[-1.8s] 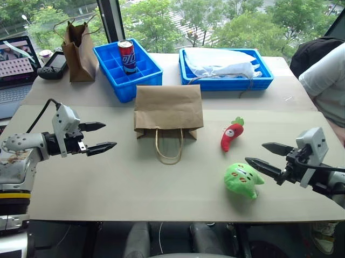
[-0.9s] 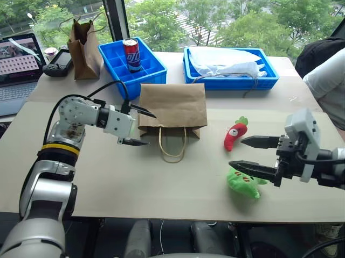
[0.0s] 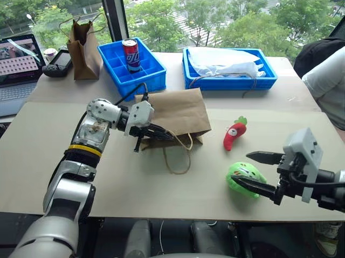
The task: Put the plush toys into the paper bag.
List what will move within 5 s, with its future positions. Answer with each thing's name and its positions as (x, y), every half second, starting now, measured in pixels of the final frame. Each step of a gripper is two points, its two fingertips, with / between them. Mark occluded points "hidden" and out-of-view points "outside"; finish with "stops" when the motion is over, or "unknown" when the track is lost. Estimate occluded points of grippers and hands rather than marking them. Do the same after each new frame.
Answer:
brown paper bag: (174, 118) (176, 124) (178, 130) (179, 130) (178, 127) (174, 125) (171, 126) (172, 131) (172, 137) stops
green plush toy: (244, 180) (244, 180) (244, 180) (244, 180) hidden hidden (244, 180) (244, 180) (243, 180) (218, 164) (185, 147)
left gripper: (174, 137)/(173, 139) (176, 131)/(175, 133) (178, 126)/(177, 127) (180, 120)/(179, 121) (179, 109)/(178, 111) (174, 102)/(173, 104) (175, 109)/(173, 111) (178, 120)/(177, 121) (180, 127)/(179, 129) (181, 128)/(180, 129) (184, 127)/(183, 128)
right gripper: (246, 155)/(230, 176) (252, 158)/(235, 177) (258, 160)/(240, 177) (220, 150)/(210, 159) (189, 151)/(186, 154) (189, 151)/(187, 153) (194, 146)/(192, 149) (222, 147)/(213, 155) (238, 161)/(231, 170) (215, 153)/(211, 159) (188, 134)/(183, 139)

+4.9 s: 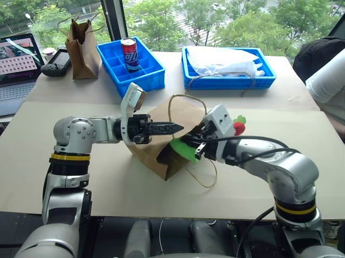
brown paper bag: (172, 139) (167, 139) (162, 140) (159, 140) (159, 140) (159, 139) (159, 139) (158, 139) (157, 139) (156, 137) (178, 135)
red chili plush toy: (234, 134) (234, 134) (234, 134) (231, 133) (208, 139) (184, 145) (174, 146) (172, 146) (169, 146) (168, 145) hidden
left gripper: (184, 127)/(183, 128) (185, 127)/(183, 128) (185, 126)/(183, 127) (185, 126)/(183, 127) (185, 127)/(184, 128) (186, 127)/(184, 128) (185, 127)/(183, 128) (184, 126)/(182, 128) (182, 126)/(180, 127) (179, 124)/(177, 125) (180, 106)/(178, 108)
right gripper: (184, 135)/(180, 139) (203, 130)/(194, 136) (222, 124)/(209, 133) (229, 125)/(212, 137) (204, 132)/(194, 141) (180, 139)/(176, 145) (181, 144)/(178, 148) (195, 149)/(192, 152) (209, 155)/(206, 157) (210, 145)/(208, 146) (203, 98)/(201, 100)

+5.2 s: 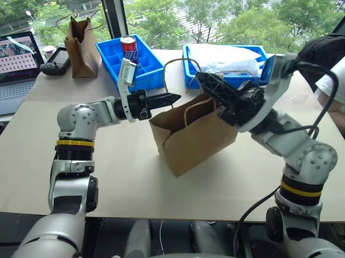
brown paper bag: (192, 133) (194, 135) (189, 130) (191, 129) (189, 129) (189, 128) (187, 129) (182, 127) (197, 131) (200, 134) (203, 131)
green plush toy: hidden (200, 125) hidden (190, 139) (187, 138) hidden hidden hidden hidden hidden hidden
left gripper: (181, 96)/(180, 98) (189, 100)/(188, 102) (186, 98)/(186, 101) (159, 93)/(164, 100) (139, 109)/(143, 126) (149, 120)/(158, 137) (161, 126)/(171, 146) (171, 133)/(177, 142) (172, 127)/(173, 130) (170, 117)/(171, 120) (171, 111)/(171, 114)
right gripper: (197, 72)/(195, 74) (202, 74)/(199, 76) (206, 89)/(204, 92) (219, 106)/(215, 109) (229, 143)/(223, 150) (203, 137)/(200, 140) (185, 132)/(182, 134) (181, 130)/(179, 131) (208, 144)/(206, 147) (256, 161)/(253, 163) (258, 154)/(256, 156)

